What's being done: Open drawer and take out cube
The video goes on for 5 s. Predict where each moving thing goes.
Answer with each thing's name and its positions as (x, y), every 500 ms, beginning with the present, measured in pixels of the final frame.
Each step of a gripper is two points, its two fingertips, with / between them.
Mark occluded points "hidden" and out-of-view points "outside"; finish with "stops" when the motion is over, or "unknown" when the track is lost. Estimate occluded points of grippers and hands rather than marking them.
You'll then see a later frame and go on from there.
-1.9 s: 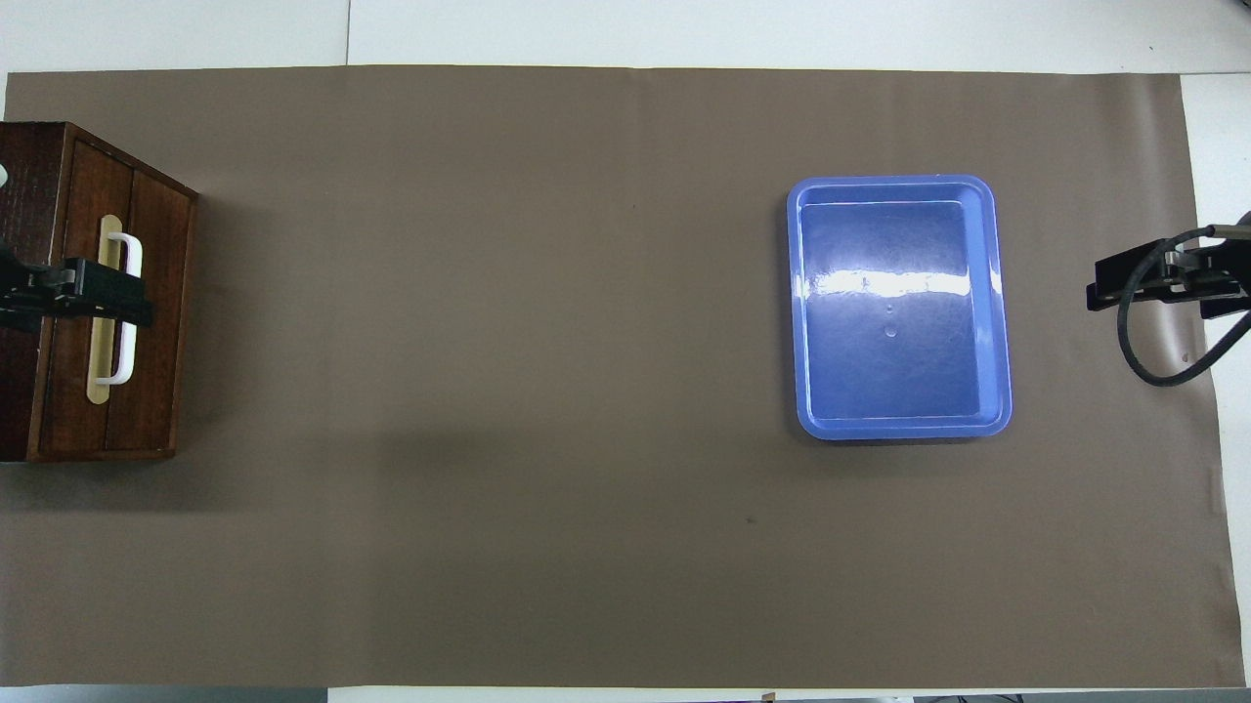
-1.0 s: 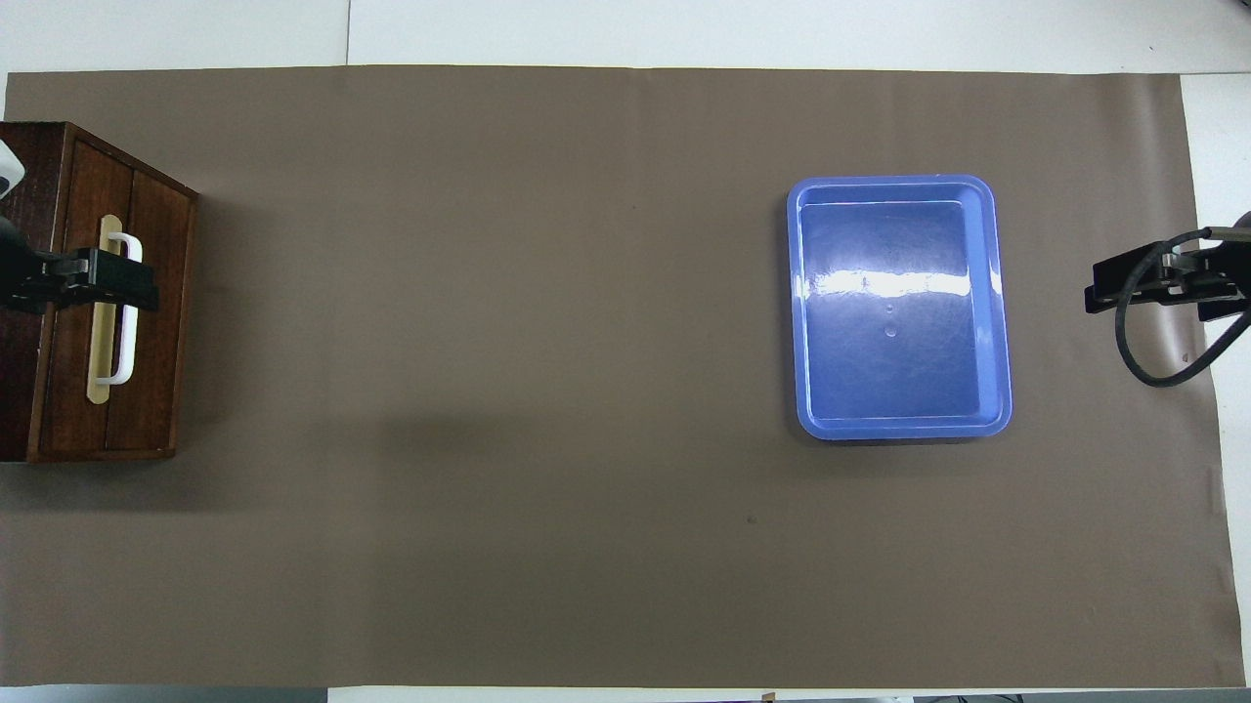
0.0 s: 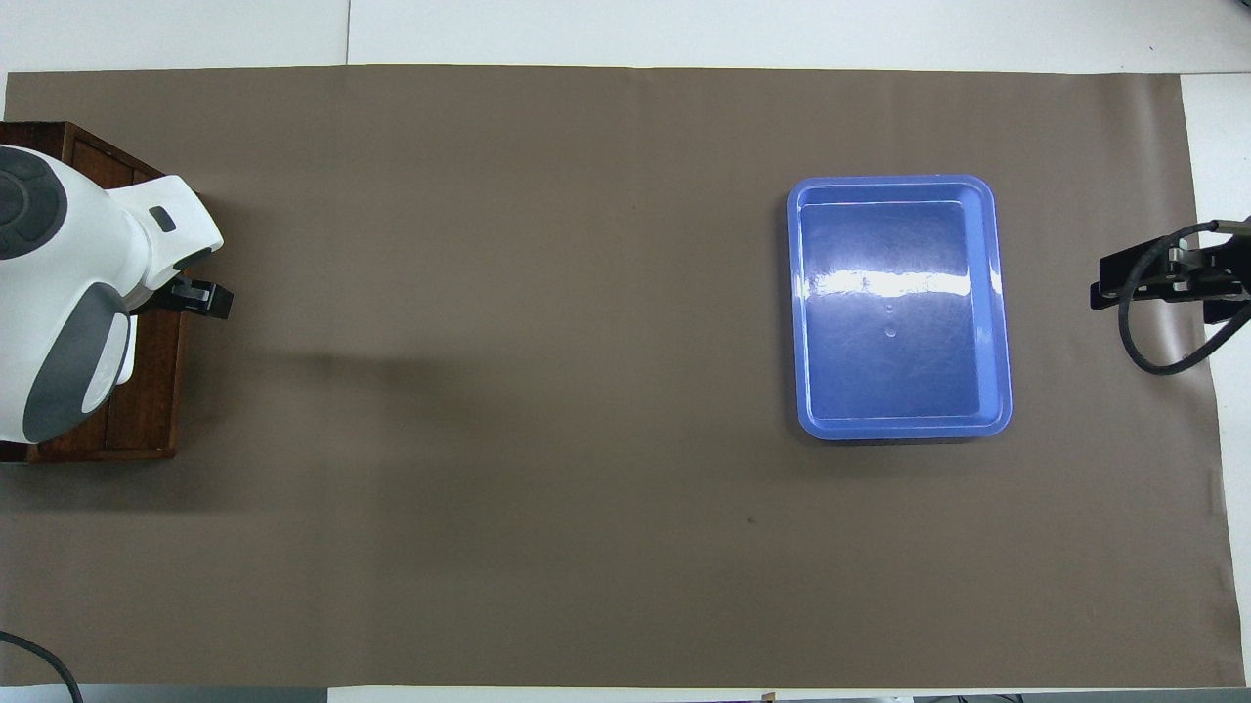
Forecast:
wooden drawer with white handle: (90, 303) (90, 303) (95, 302) (134, 300) (150, 299) stops
robot's left gripper: (200, 294)/(108, 272) (198, 294)/(110, 275) (237, 292)/(150, 283) (335, 287)/(253, 285) (351, 290)/(269, 288) (331, 248)/(240, 261) (158, 210)/(81, 270) (120, 225)/(102, 308) (131, 248)/(125, 328) (151, 271)/(150, 332) (131, 255)/(131, 303)
robot's right gripper: (1207, 309)/(1101, 288) (1176, 305)/(1080, 263) (1089, 292)/(1012, 234) (1028, 318)/(971, 243) (969, 328)/(926, 246) (906, 332)/(878, 243) (825, 318)/(807, 230) (795, 305)/(782, 218) (757, 304)/(746, 215) (752, 305)/(740, 217) (755, 320)/(732, 235)

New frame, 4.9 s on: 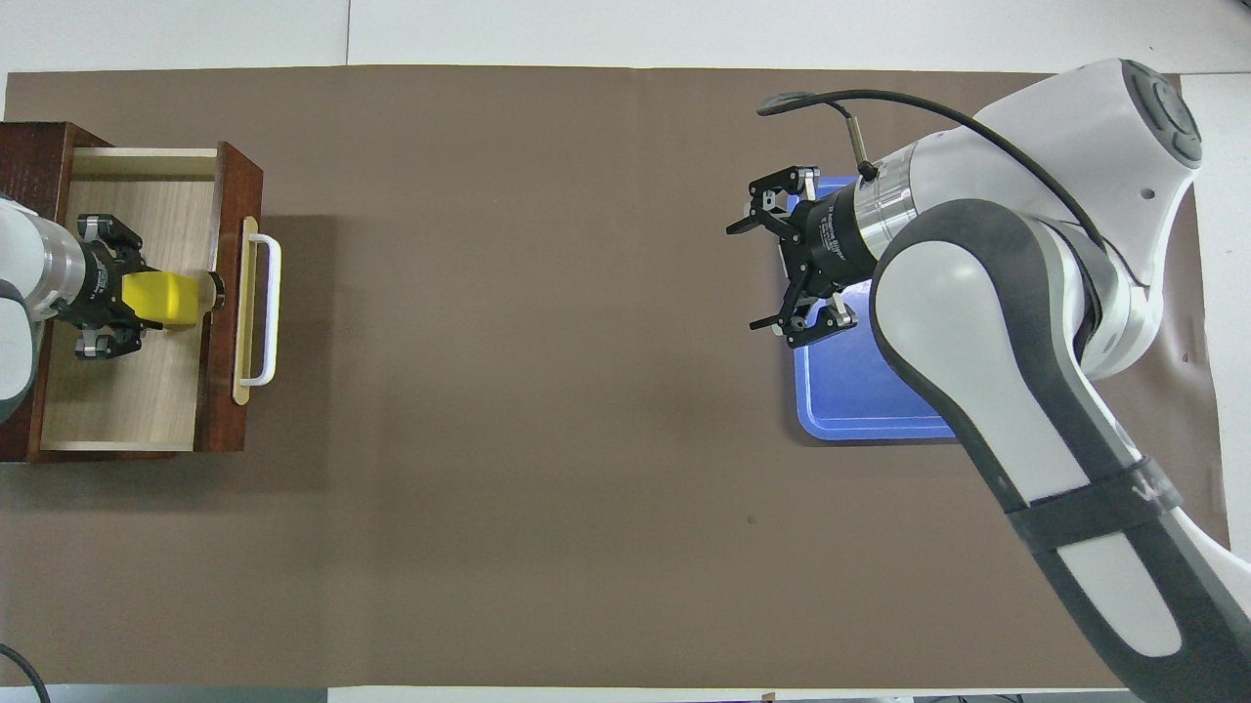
yellow cube: (160, 297) (248, 264) (332, 258) (439, 286) (495, 302) (496, 300) (494, 298) stops
robot's left gripper: (138, 262)/(138, 309) (190, 221)/(192, 273) (359, 245)/(367, 296) (460, 279)/(469, 328) (473, 279)/(484, 327) (472, 279)/(483, 327) (468, 277)/(480, 325) stops
robot's right gripper: (755, 320)/(733, 234) (752, 314)/(729, 229) (710, 309)/(693, 225) (665, 296)/(650, 216) (642, 296)/(626, 216) (602, 304)/(585, 222) (598, 307)/(578, 224) (596, 318)/(568, 236) (603, 320)/(574, 238) (595, 325)/(566, 245) (575, 320)/(547, 243)

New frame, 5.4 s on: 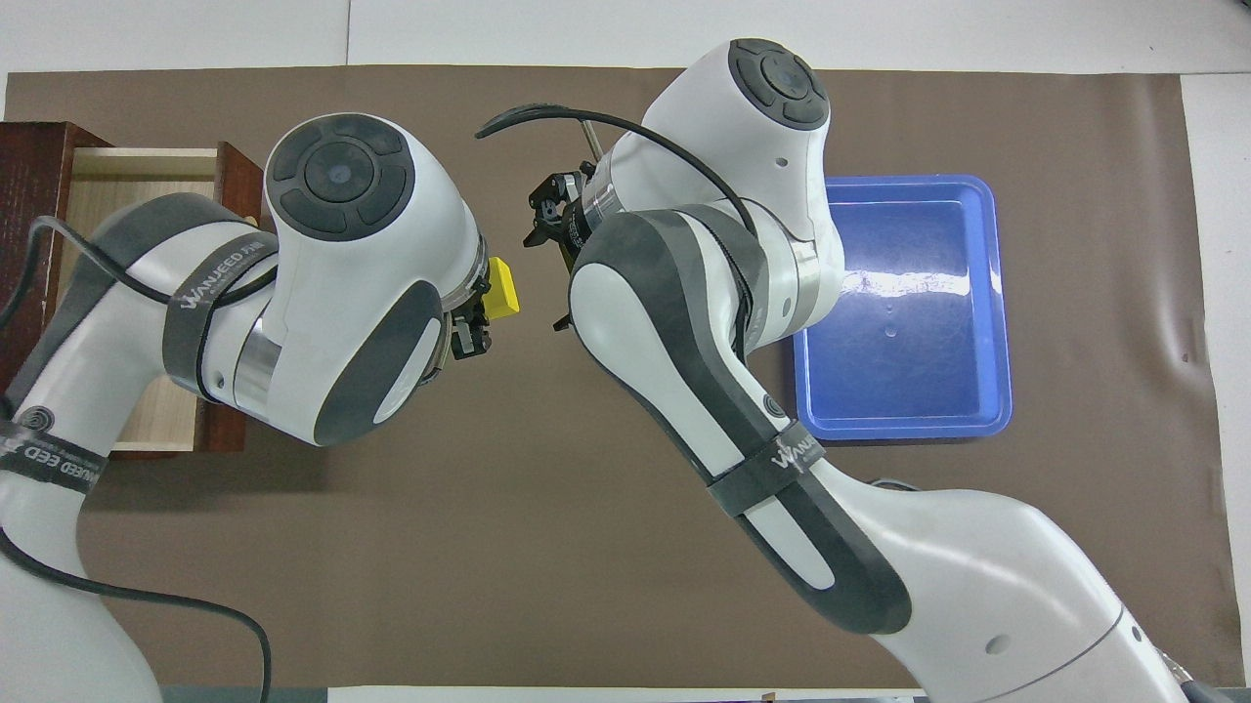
wooden drawer with white handle: (152, 299) (152, 299) (152, 299) (152, 299) (152, 299) (152, 299) (152, 299) (151, 300) (134, 302) (97, 300) (86, 305)
yellow cube: (489, 291) (489, 291) (489, 291) (495, 293) (502, 295) (500, 293) (624, 225) (764, 170) (870, 189) (900, 239) (891, 268)
robot's left gripper: (463, 269)/(475, 316) (463, 268)/(475, 315) (463, 269)/(475, 316) (464, 270)/(476, 317) (470, 276)/(482, 323) (431, 243)/(453, 323) (353, 246)/(361, 324) (272, 254)/(267, 331) (219, 254)/(202, 331) (97, 252)/(84, 331) (99, 247)/(87, 327)
robot's right gripper: (560, 320)/(532, 243) (538, 319)/(511, 244) (526, 326)/(500, 251) (514, 335)/(488, 262) (512, 316)/(495, 269) (520, 314)/(503, 267) (608, 241)/(591, 192) (824, 176)/(814, 126) (876, 217)/(870, 173) (910, 266)/(907, 224) (897, 288)/(894, 248)

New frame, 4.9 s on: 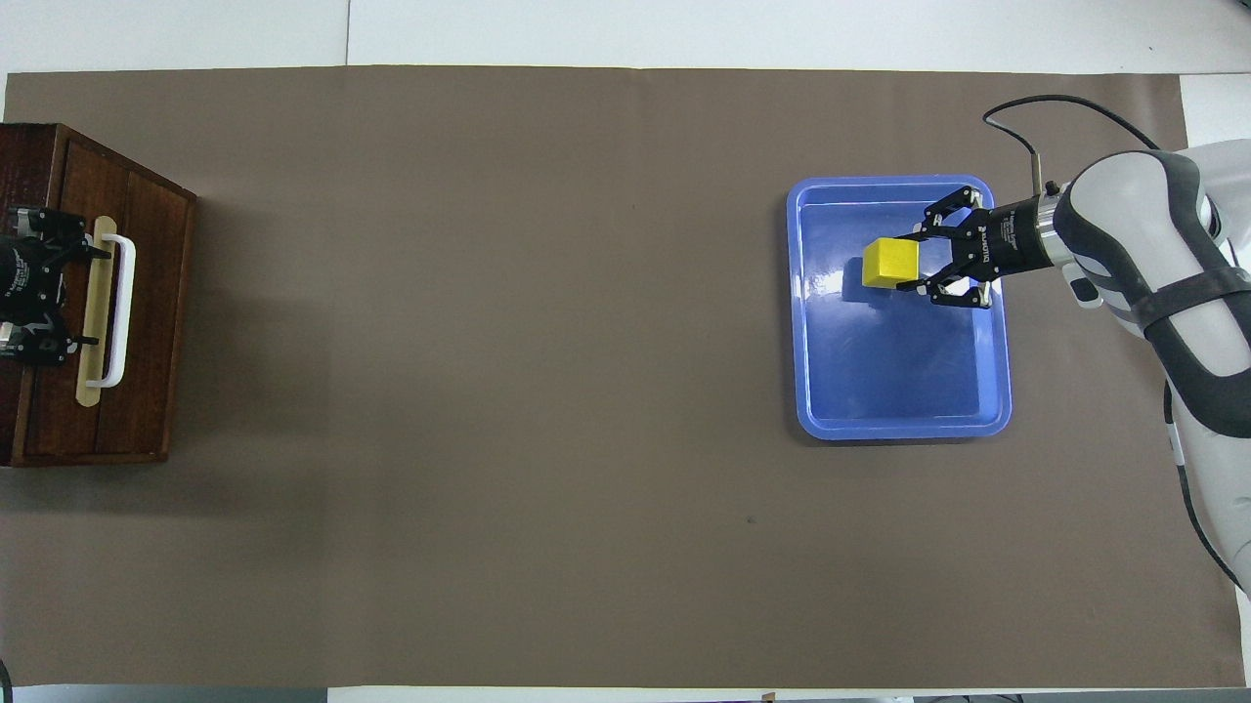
robot's left gripper: (94, 252)/(82, 331) (71, 211)/(51, 297) (95, 269)/(12, 331) (131, 317)/(31, 338) (142, 330)/(42, 337) (161, 329)/(61, 333) (159, 327)/(58, 331) (150, 327)/(49, 332) (143, 314)/(42, 320) stops
robot's right gripper: (897, 284)/(894, 244) (896, 300)/(894, 260) (898, 305)/(894, 259) (923, 287)/(916, 223) (1013, 283)/(983, 212) (1148, 300)/(1070, 236) (1233, 319)/(1125, 282) (1221, 323)/(1112, 302) (1224, 322)/(1115, 310) (1228, 324)/(1119, 315) (1238, 324)/(1127, 322)

